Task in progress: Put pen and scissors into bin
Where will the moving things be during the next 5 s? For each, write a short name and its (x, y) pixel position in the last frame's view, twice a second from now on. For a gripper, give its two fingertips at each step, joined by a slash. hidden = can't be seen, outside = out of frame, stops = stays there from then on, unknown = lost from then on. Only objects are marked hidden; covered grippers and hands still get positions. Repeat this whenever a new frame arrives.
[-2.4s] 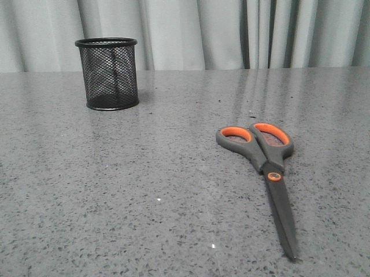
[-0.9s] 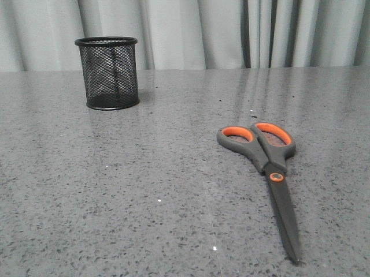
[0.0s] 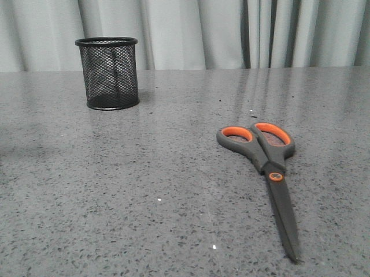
pink pen: hidden hidden hidden hidden hidden (117, 24) (112, 51) (109, 63) stops
robot's left gripper: outside outside outside (4, 25)/(10, 23) outside (127, 17)/(131, 16) (125, 22)/(136, 20) outside outside stops
robot's right gripper: outside outside outside outside outside outside outside outside (258, 69)/(293, 75) (247, 140)/(291, 139) (243, 173)/(288, 170)

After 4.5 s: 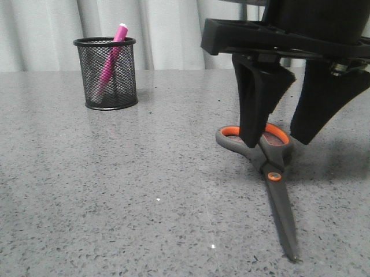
pink pen: (109, 63) (109, 63) (109, 63) (109, 63) (109, 63) (109, 63) (116, 60) (120, 58) stops
grey and orange scissors: (271, 167) (271, 167) (273, 165) hidden hidden (98, 25) (102, 39) (107, 44) stops
robot's right gripper: (247, 140)/(291, 139) (243, 173)/(288, 170) (261, 175)/(281, 172) outside outside (89, 18)/(103, 19) outside outside outside stops

